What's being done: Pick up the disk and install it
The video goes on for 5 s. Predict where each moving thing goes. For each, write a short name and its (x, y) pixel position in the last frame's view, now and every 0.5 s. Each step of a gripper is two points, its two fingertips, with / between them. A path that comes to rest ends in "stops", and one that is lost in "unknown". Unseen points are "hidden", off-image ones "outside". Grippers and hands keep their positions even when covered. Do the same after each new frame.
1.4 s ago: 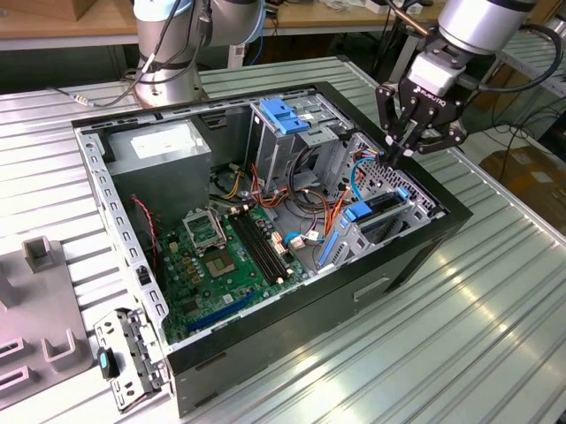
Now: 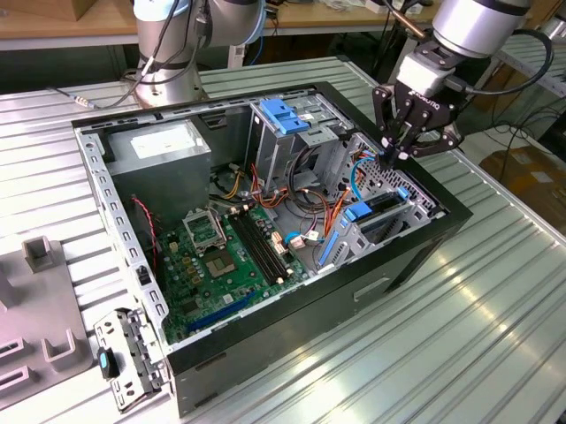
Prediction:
multicolored SATA power cable: (364, 162) (365, 162) (365, 163) (365, 164) (367, 167) (369, 170) (369, 173) (371, 176) (371, 177) stops
gripper: (387, 160)/(391, 163) (386, 162)/(389, 165) (385, 163)/(389, 166) (385, 164)/(389, 167) (389, 168)/(392, 171) (389, 173)/(392, 176) (385, 180)/(389, 183) (387, 183)/(391, 186) (389, 185)/(392, 188) stops

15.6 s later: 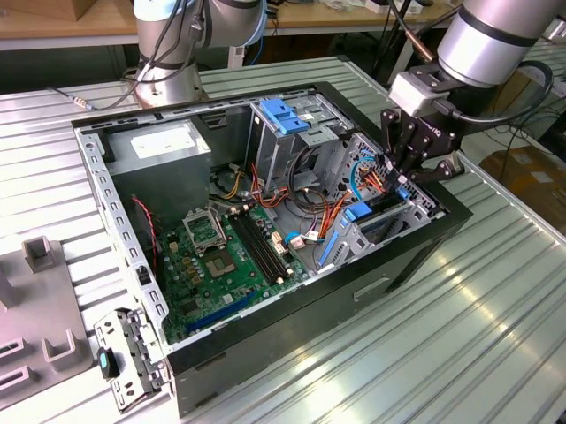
gripper: (393, 185)/(393, 185) (393, 185)/(393, 186) (391, 186)/(392, 186) (395, 179)/(395, 180) (398, 174)/(398, 174) (397, 173)/(397, 173) (393, 174)/(393, 174) (398, 164)/(398, 165) (399, 161)/(399, 161) stops

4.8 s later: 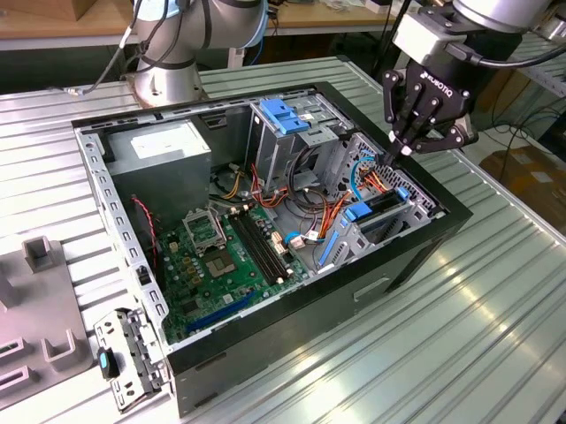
gripper: (395, 160)/(395, 161) (396, 157)/(396, 158) (393, 154)/(393, 154) (392, 152)/(392, 153) (393, 151)/(393, 151) (395, 154)/(395, 154) (381, 143)/(381, 143) (383, 146)/(383, 146) (382, 146)/(382, 147) (380, 148)/(388, 153) (377, 150)/(388, 157)

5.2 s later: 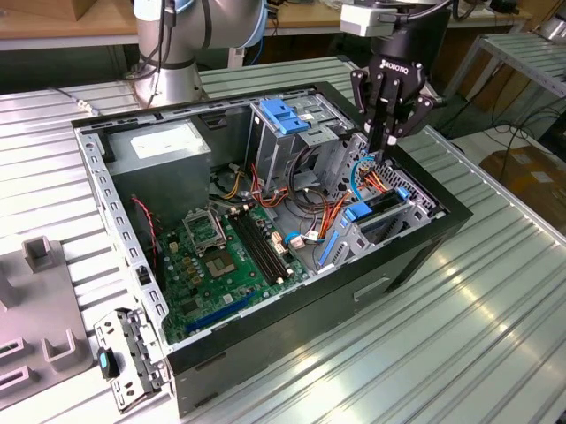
gripper: (376, 151)/(388, 158) (376, 154)/(387, 160) (375, 156)/(387, 162) (377, 159)/(385, 163) (379, 160)/(383, 162) (379, 160)/(383, 162) (379, 161)/(383, 163) (380, 164)/(383, 165) (383, 171)/(386, 172) (382, 175)/(386, 176) (381, 178)/(385, 180)

